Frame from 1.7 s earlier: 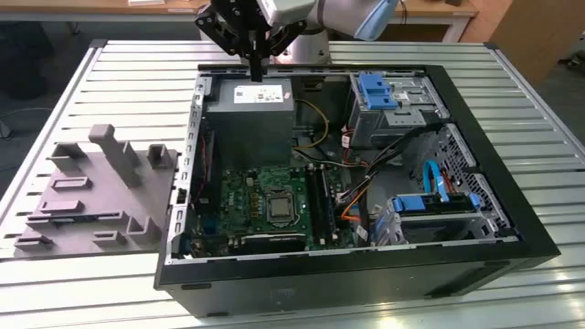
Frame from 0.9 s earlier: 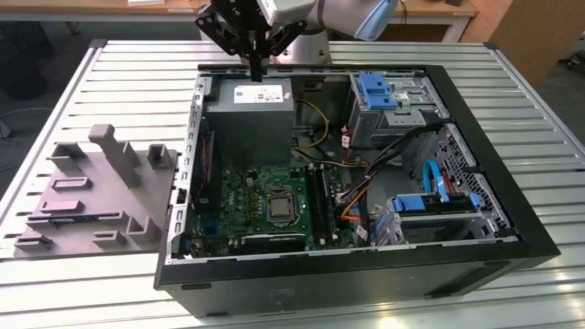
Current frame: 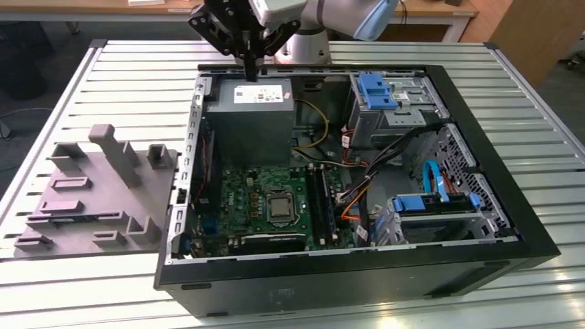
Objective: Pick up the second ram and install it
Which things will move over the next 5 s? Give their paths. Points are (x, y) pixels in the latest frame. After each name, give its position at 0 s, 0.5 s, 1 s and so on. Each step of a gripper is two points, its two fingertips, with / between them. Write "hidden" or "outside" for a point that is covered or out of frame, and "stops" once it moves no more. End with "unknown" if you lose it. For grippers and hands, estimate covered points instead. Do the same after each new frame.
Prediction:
gripper: (267, 81)/(267, 81) (262, 81)/(261, 81) (255, 81)/(255, 81) (248, 81)/(247, 81) (239, 81)/(239, 81) (231, 81)/(231, 81) (223, 81)/(223, 81) (214, 81)/(214, 81) (204, 82)/(203, 82) (193, 82)/(192, 82) (181, 82)/(180, 82)

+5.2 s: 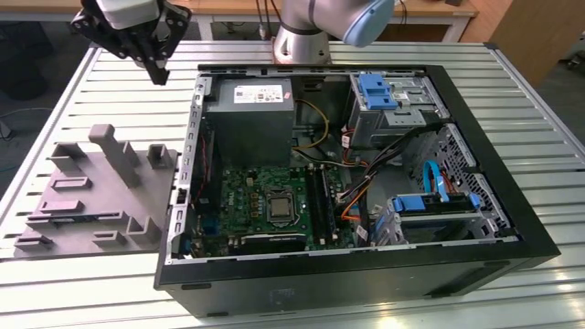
gripper: (176, 82)/(175, 82) (164, 83)/(164, 83) (154, 83)/(153, 83) (145, 84)/(145, 84) (138, 86)/(138, 86) (132, 90)/(132, 90) (126, 95)/(125, 95) (119, 99)/(118, 99) (115, 104)/(114, 104) (110, 108)/(109, 108) (104, 112)/(103, 112)

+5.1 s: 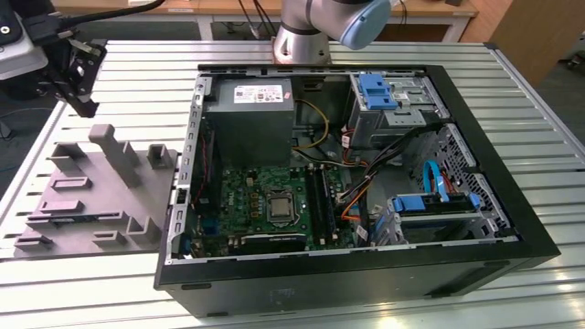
gripper: (102, 113)/(102, 113) (96, 117)/(96, 117) (91, 121)/(91, 121) (86, 126)/(86, 126) (82, 130)/(82, 130) (77, 135)/(77, 135) (74, 139)/(74, 139) (72, 143)/(72, 143) (70, 146)/(70, 146) (69, 149)/(68, 149) (68, 152)/(68, 152)

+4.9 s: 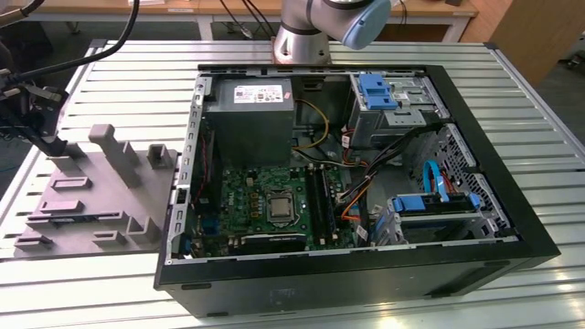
gripper: (68, 152)/(68, 152) (68, 155)/(67, 155) (67, 158)/(67, 158) (66, 160)/(65, 160) (65, 163)/(65, 163) (65, 167)/(65, 167) (66, 171)/(66, 171) (67, 175)/(66, 175) (67, 179)/(67, 179) (69, 183)/(69, 183) (70, 186)/(69, 186)

